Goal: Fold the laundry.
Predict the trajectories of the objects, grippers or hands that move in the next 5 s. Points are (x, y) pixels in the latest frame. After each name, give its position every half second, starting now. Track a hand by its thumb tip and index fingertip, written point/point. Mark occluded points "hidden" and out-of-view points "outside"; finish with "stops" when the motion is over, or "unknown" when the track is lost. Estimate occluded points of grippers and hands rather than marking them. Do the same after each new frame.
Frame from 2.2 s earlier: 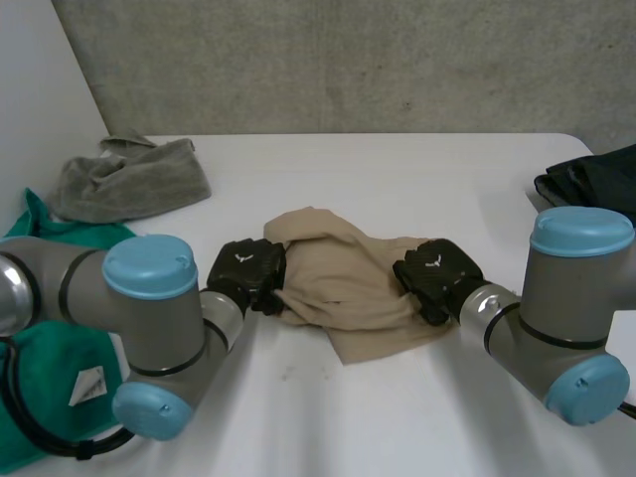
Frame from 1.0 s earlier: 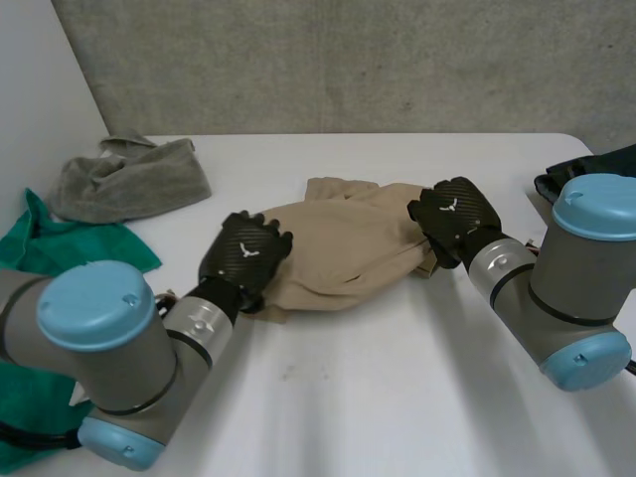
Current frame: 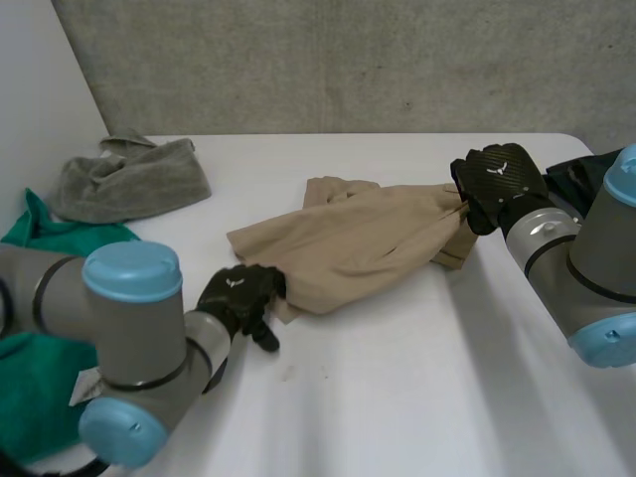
tan shorts: (353, 245) (360, 235) (370, 213) (395, 156) (408, 194) (367, 72) (345, 236) (350, 298) (340, 303) stops
left robot hand: (272, 346)/(282, 295) (273, 293)/(285, 253) (262, 243)/(271, 217) (194, 122)/(208, 91) (187, 111)/(197, 80) outside (209, 307)/(230, 266) (206, 374)/(244, 304) (248, 251)/(273, 211) (260, 247)/(280, 213) (267, 241)/(282, 214)
right robot hand: (477, 228)/(462, 195) (475, 241)/(459, 208) (486, 207)/(470, 173) (534, 87)/(517, 49) (546, 83)/(527, 52) (519, 61)/(501, 49) (475, 298)/(450, 266) (506, 385)/(468, 349) (513, 353)/(478, 315) stops

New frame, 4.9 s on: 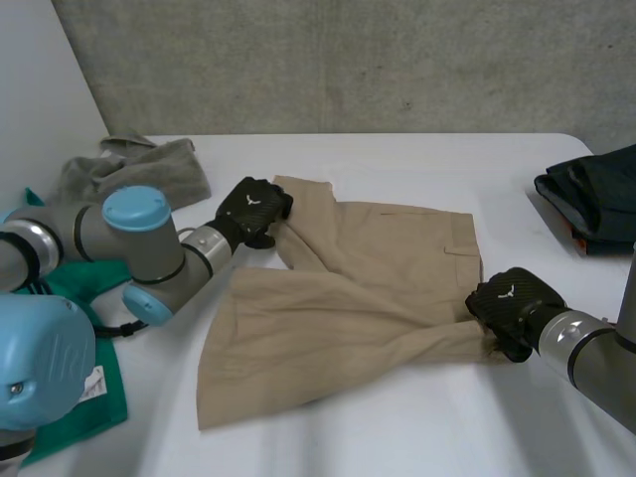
tan shorts: (341, 303) (339, 302) (338, 302) (335, 303) (337, 303) (339, 303) (341, 299) (345, 288) stops
left robot hand: (269, 243)/(285, 215) (262, 235)/(273, 213) (260, 236)/(272, 210) (240, 230)/(250, 208) (248, 296)/(260, 267) (256, 362)/(270, 325) (254, 379)/(268, 341) (235, 324)/(248, 294) (238, 326)/(253, 297) (233, 344)/(248, 313) (229, 345)/(243, 317)
right robot hand: (512, 355)/(478, 317) (512, 356)/(478, 317) (512, 356)/(478, 317) (512, 352)/(478, 314) (511, 348)/(478, 310) (509, 343)/(478, 306) (509, 346)/(477, 303) (514, 359)/(474, 301) (491, 370)/(457, 319) (486, 342)/(454, 294) (485, 360)/(448, 304)

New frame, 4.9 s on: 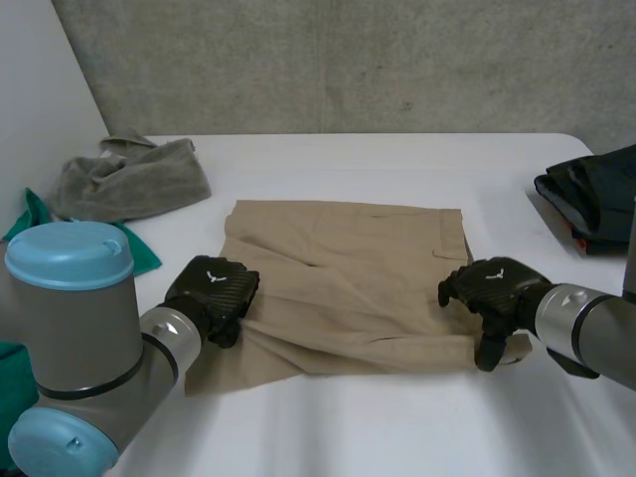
tan shorts: (344, 291) (341, 293) (354, 284) (367, 275) (367, 280) (365, 279) (400, 286) (405, 292) (384, 295) (374, 298) (372, 300)
left robot hand: (232, 340)/(245, 312) (221, 366)/(236, 337) (248, 298)/(262, 273) (276, 229)/(288, 210) (263, 239)/(289, 164) (266, 271)/(295, 180) (256, 279)/(286, 183) (274, 283)/(302, 189) (314, 288)/(338, 203) (339, 292)/(377, 204) (354, 294)/(416, 195)
right robot hand: (484, 365)/(443, 302) (491, 340)/(467, 314) (479, 295)/(458, 268) (467, 250)/(450, 223) (490, 307)/(460, 239) (491, 326)/(467, 289) (484, 276)/(450, 239) (468, 261)/(429, 211) (445, 280)/(412, 214) (424, 305)/(395, 236) (405, 336)/(379, 271)

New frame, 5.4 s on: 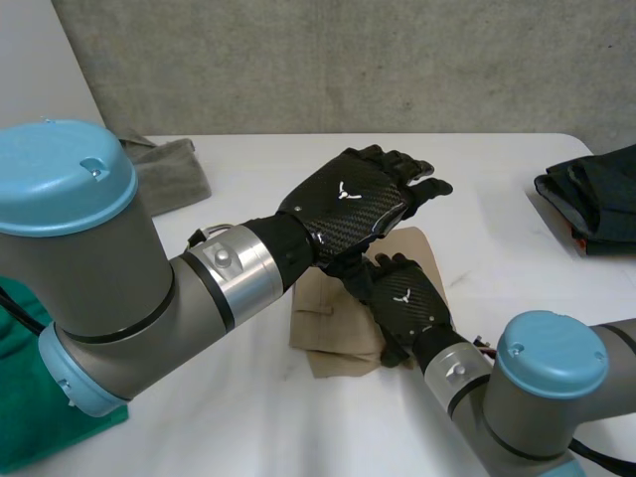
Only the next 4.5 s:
tan shorts: (370, 302) (370, 278) (442, 243) (531, 204) (603, 174) stops
green towel: (55, 323) (55, 323) (55, 323) (55, 323) (55, 323) (55, 323) (55, 323) (55, 323) (168, 214) (318, 248)
left robot hand: (366, 296)/(448, 189) (362, 287)/(445, 181) (354, 282)/(435, 175) (346, 277)/(424, 170) (316, 275)/(388, 173) (204, 282)/(257, 208) (92, 290)/(125, 244) (2, 293)/(20, 269) (194, 181)/(213, 139) (302, 199)/(338, 115)
right robot hand: (390, 360)/(366, 298) (391, 303)/(368, 263) outside outside outside outside outside (507, 280)/(458, 197) (542, 264)/(504, 176) (561, 252)/(528, 163)

